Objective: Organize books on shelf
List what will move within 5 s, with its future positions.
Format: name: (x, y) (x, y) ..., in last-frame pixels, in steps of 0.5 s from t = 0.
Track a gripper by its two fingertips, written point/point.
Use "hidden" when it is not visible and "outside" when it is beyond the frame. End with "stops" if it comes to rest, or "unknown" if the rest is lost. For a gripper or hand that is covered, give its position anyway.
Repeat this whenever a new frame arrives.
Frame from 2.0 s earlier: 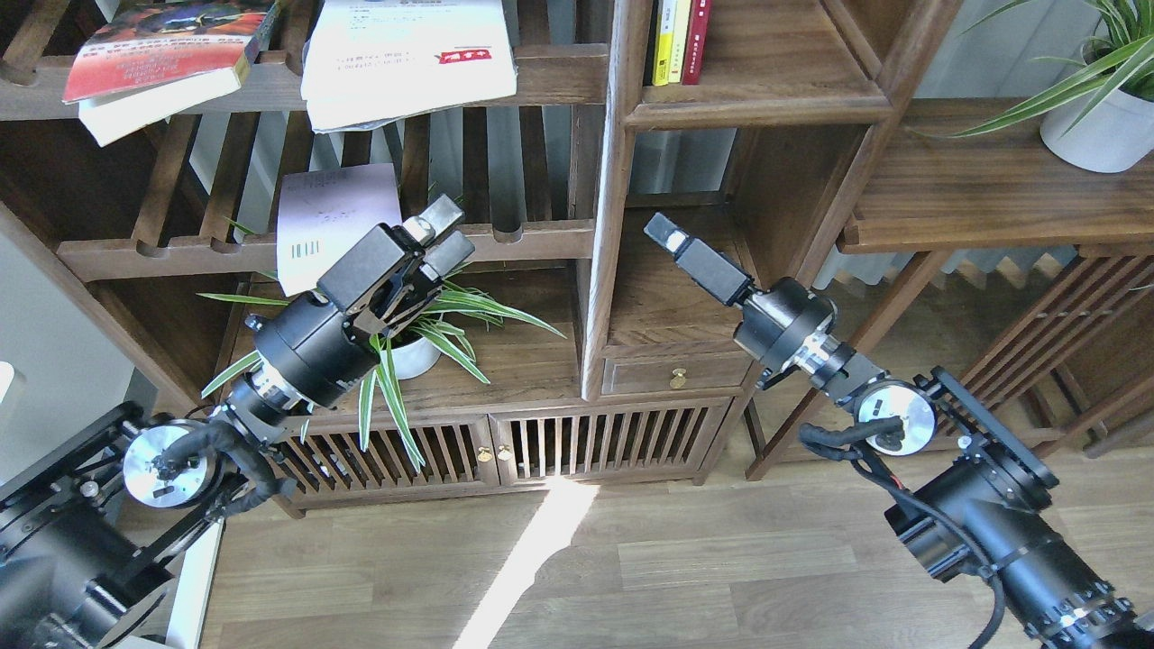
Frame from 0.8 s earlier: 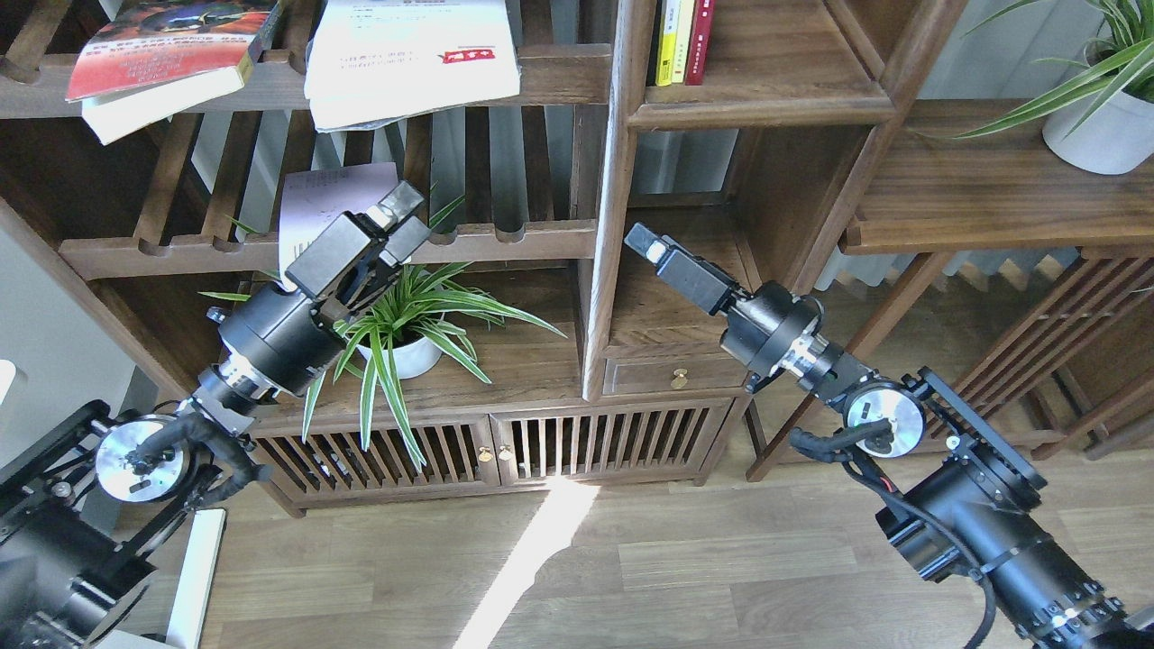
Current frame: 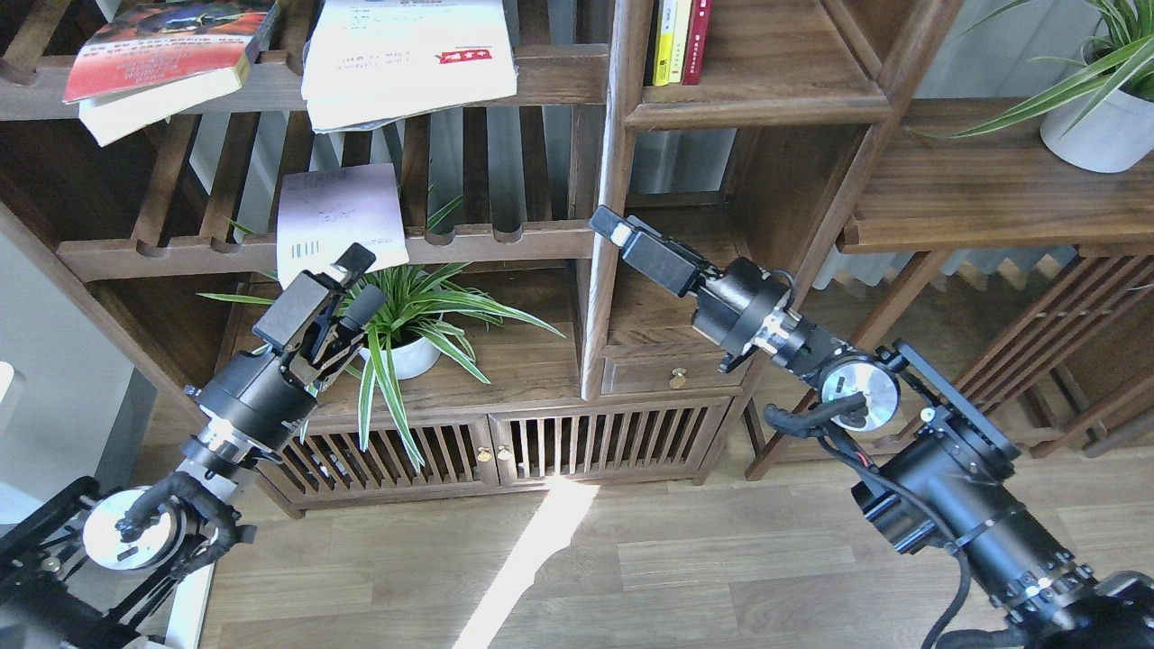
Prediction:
robot's left gripper: (354, 245)/(429, 301) (322, 237)/(403, 264) (334, 272)/(408, 282) (324, 269)/(397, 273) (330, 265)/(402, 267) (329, 268)/(400, 269) (314, 255)/(385, 258) (304, 248)/(373, 251) (312, 244)/(363, 247) (309, 244)/(342, 246) (308, 231)/(321, 232)
robot's right gripper: (644, 177)/(594, 252) (620, 167)/(564, 240) (619, 170)/(564, 243) (620, 178)/(564, 250) (620, 177)/(564, 250) (619, 177)/(564, 250) (621, 184)/(565, 256) (621, 190)/(566, 262) (621, 197)/(567, 268) stops

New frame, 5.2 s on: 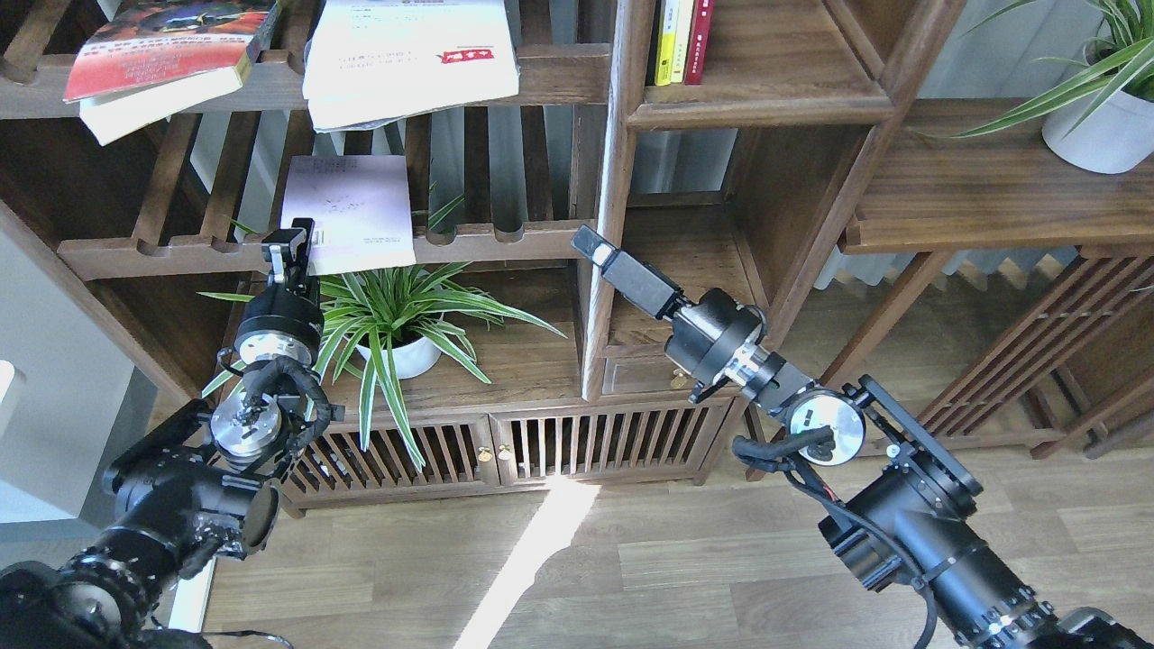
pale lavender paperback book: (348, 215) (364, 232) (386, 229) (403, 226) (410, 229) (427, 229) (453, 234) (476, 262) (518, 304) (531, 322) (533, 331)
robot's left gripper: (320, 228)/(322, 228) (342, 259)/(344, 259) (349, 245)/(350, 245) (387, 242)/(389, 242) (358, 226)/(360, 227) (389, 236)/(390, 237) (417, 248)/(418, 248) (433, 278)/(433, 278) (476, 311)/(476, 311) (493, 335)/(493, 335) (490, 337)/(491, 338)
robot's right gripper: (626, 207)/(571, 277) (626, 224)/(572, 292) (630, 239)/(576, 306) (627, 251)/(575, 318) (625, 259)/(573, 326) (610, 283)/(557, 349) (610, 297)/(558, 362) (604, 303)/(554, 367) (604, 294)/(554, 358) (601, 283)/(551, 348) (577, 303)/(533, 366)

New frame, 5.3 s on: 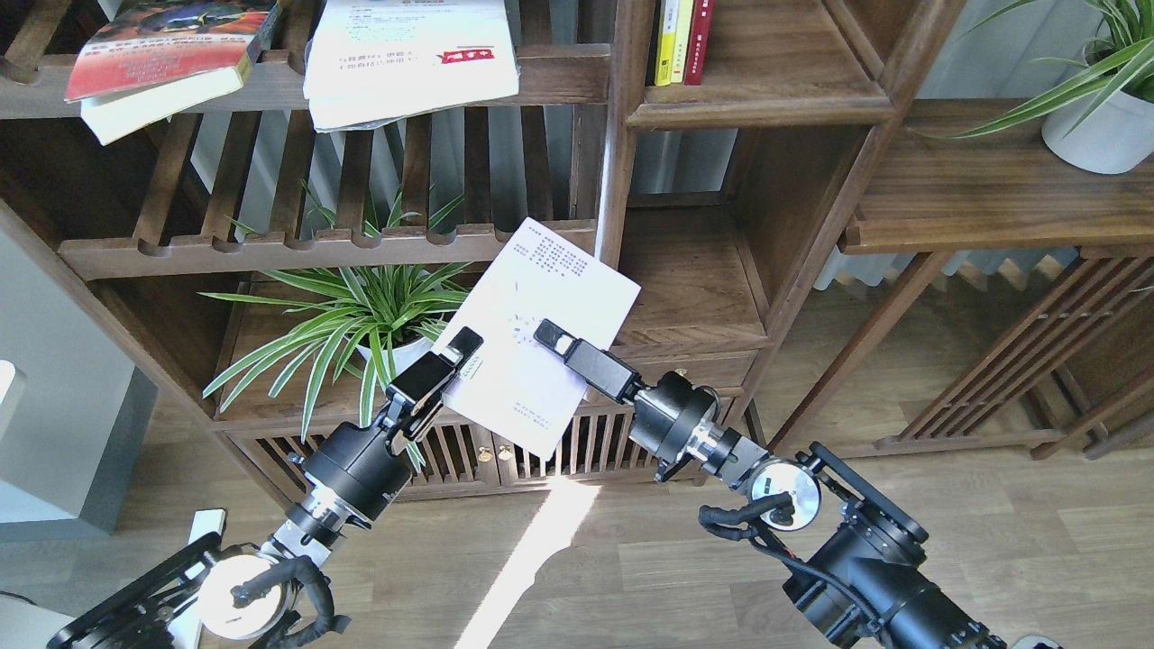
pale lavender paperback book: (534, 337) (536, 339) (539, 344) (544, 341) (550, 347) (577, 337) (632, 323) (727, 286) (770, 184) (810, 84) (854, 20)
robot's left gripper: (489, 341)/(490, 342) (490, 343)/(492, 344) (495, 347)/(497, 349) (484, 341)/(512, 365) (453, 329)/(515, 380) (412, 360)/(478, 412) (327, 413)/(388, 459) (304, 420)/(363, 465) stops
robot's right gripper: (576, 305)/(536, 362) (565, 314)/(540, 346) (559, 320)/(538, 348) (557, 326)/(546, 339) (559, 338)/(556, 341) (561, 332)/(559, 335) (635, 314)/(634, 316) (736, 276)/(735, 277) (806, 164)/(805, 165) (810, 49)/(810, 50) outside

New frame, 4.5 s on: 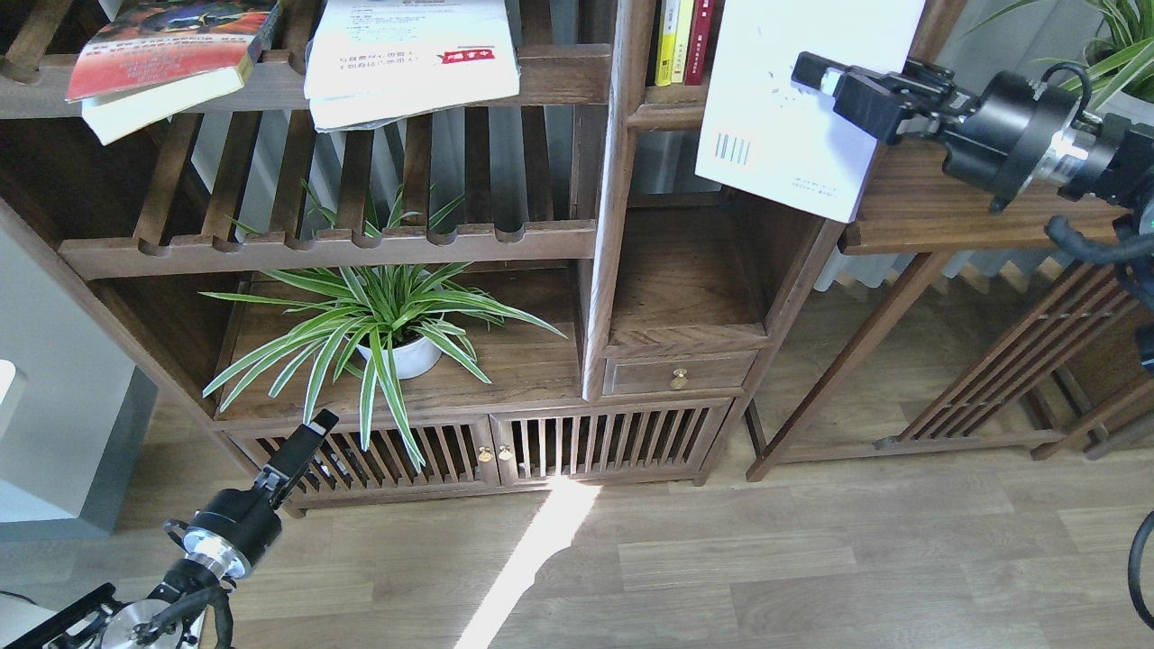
pale lavender paperback book: (811, 76) (858, 15) (860, 4) (848, 2) (836, 1) (832, 0) (816, 0) (810, 0) (800, 0) (781, 0) (765, 0)
robot's left gripper: (301, 416)/(360, 460) (304, 416)/(362, 460) (309, 416)/(368, 461) (312, 417)/(371, 461) (311, 417)/(370, 460) (313, 418)/(372, 462) (318, 420)/(377, 464) (321, 422)/(380, 465) stops
robot's right gripper: (812, 44)/(812, 45) outside outside outside outside outside outside outside outside outside outside

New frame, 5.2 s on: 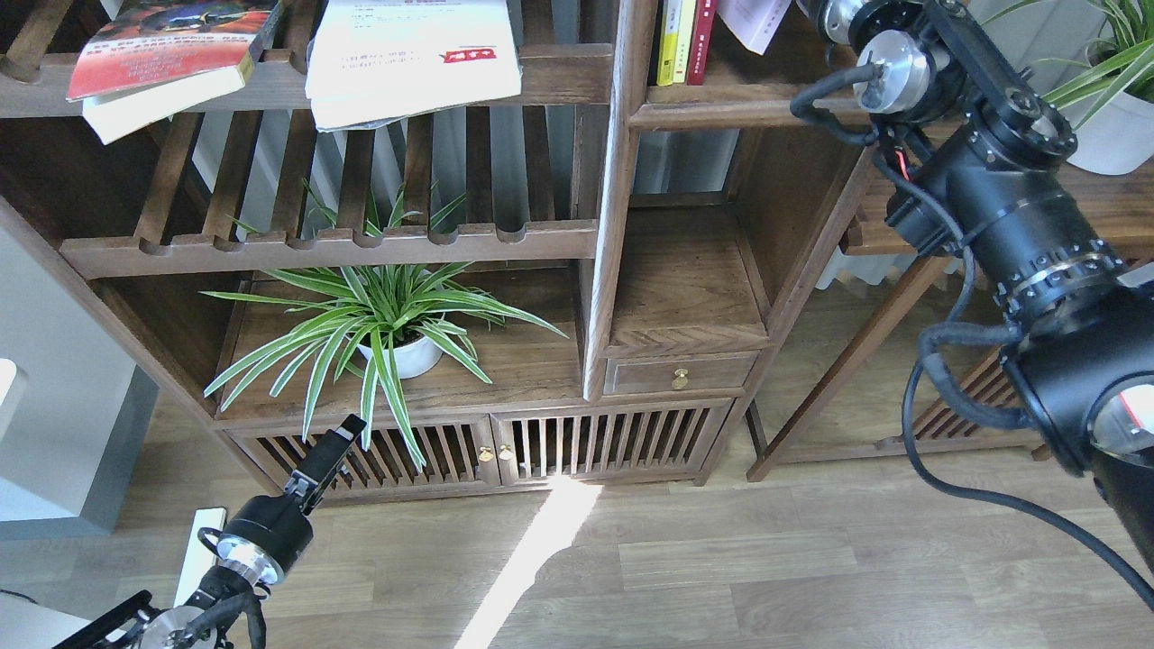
pale lavender paperback book: (759, 0) (753, 1) (749, 1) (744, 5) (738, 10) (736, 11) stops
robot's left gripper: (330, 422)/(390, 464) (332, 422)/(391, 464) (337, 423)/(396, 465) (338, 422)/(397, 465) (342, 422)/(401, 464) (345, 422)/(404, 465) (349, 421)/(406, 465) (354, 418)/(411, 462) (359, 404)/(418, 448) (368, 346)/(429, 390) (388, 277)/(457, 321)

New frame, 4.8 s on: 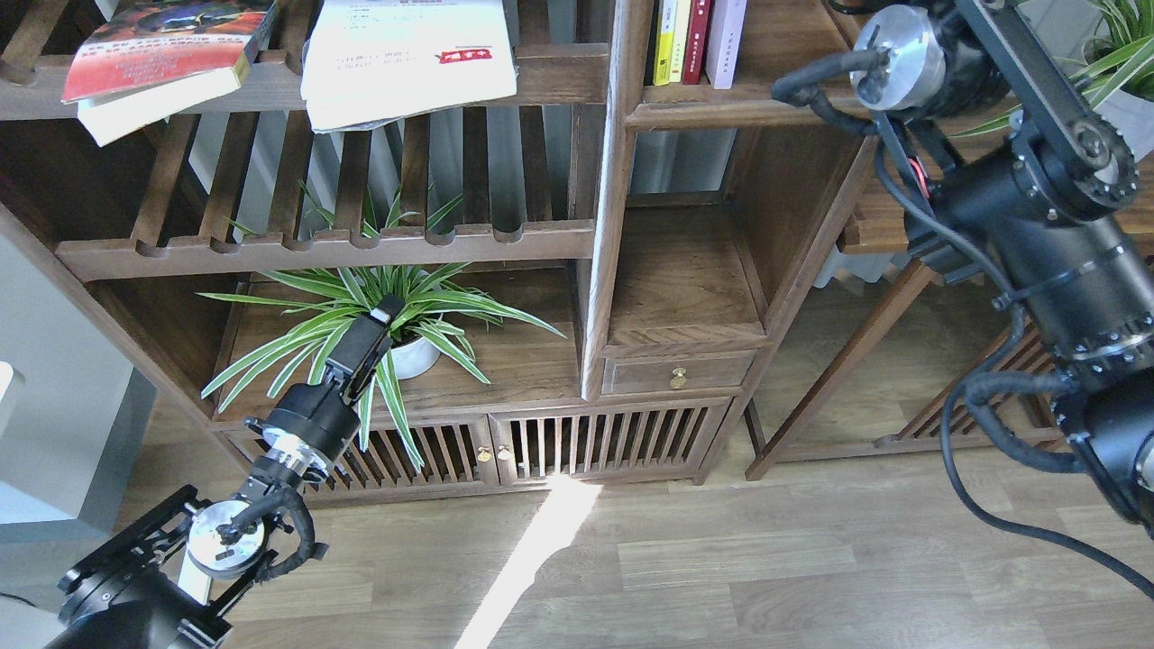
robot's left gripper: (374, 294)/(441, 338) (384, 230)/(459, 272) (403, 178)/(482, 219) (408, 151)/(489, 187) (432, 117)/(517, 153) (419, 83)/(508, 115) (401, 47)/(494, 78) (395, 59)/(485, 88) (393, 86)/(479, 111) (387, 59)/(474, 84) (369, 58)/(456, 80)
robot's right gripper: outside outside outside outside/(810, 45) outside/(813, 81) stops

